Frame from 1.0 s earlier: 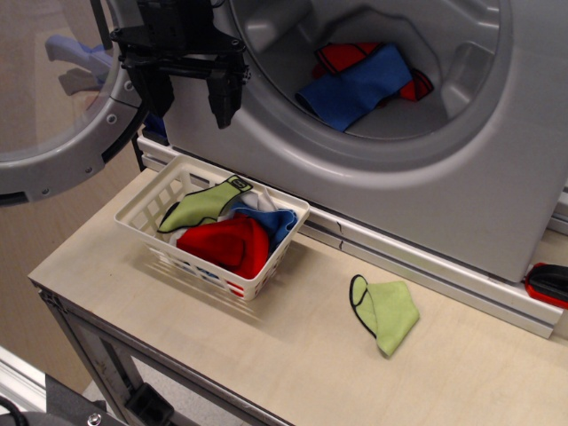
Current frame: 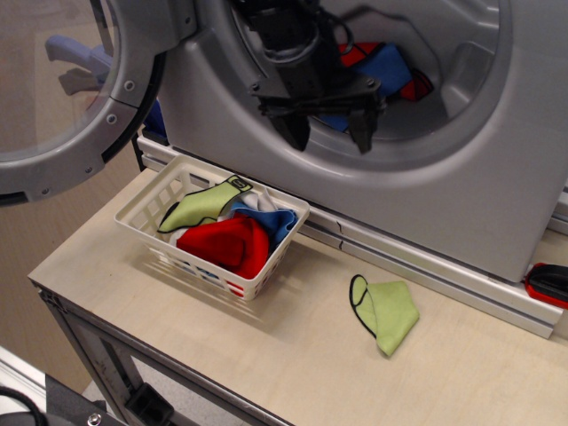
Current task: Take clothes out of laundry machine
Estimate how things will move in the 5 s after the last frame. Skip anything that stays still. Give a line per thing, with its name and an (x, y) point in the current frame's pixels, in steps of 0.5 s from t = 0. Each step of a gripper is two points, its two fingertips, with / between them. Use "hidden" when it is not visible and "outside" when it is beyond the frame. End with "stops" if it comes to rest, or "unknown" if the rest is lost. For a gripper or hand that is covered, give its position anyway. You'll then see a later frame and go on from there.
blue cloth: (355, 87) (355, 88) (355, 89) (355, 91) (358, 91) (342, 99) (327, 107) (273, 129) (201, 130) (186, 171) (162, 211)
red cloth with black trim: (373, 71) (373, 71) (373, 71) (371, 70) (368, 67) (355, 72) (342, 77) (308, 97) (277, 114) (240, 144) (206, 186)
black robot gripper: (300, 149)/(365, 152) (311, 122)/(375, 122) (323, 96)/(385, 92) (348, 95)/(408, 92) (368, 98)/(426, 94) (360, 106)/(400, 105) (352, 115)/(375, 116) (297, 137)/(310, 137) (222, 153)/(236, 154) (185, 165)/(204, 168) (162, 178)/(189, 185)

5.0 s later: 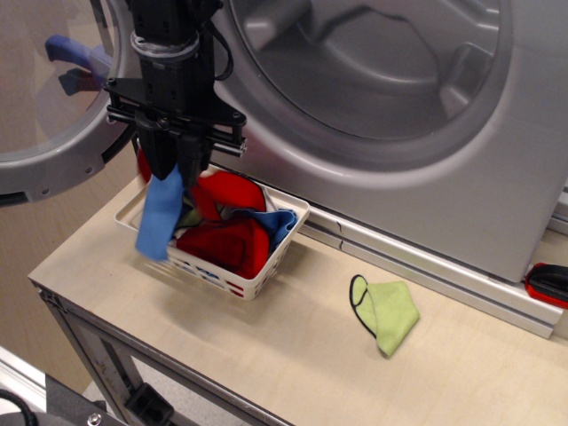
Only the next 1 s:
blue cloth: (162, 211) (165, 223) (169, 234)
red cloth with black trim: (206, 186) (217, 202) (227, 218)
black robot gripper: (162, 178)/(189, 185) (155, 183)/(206, 188) (147, 189)/(223, 191)

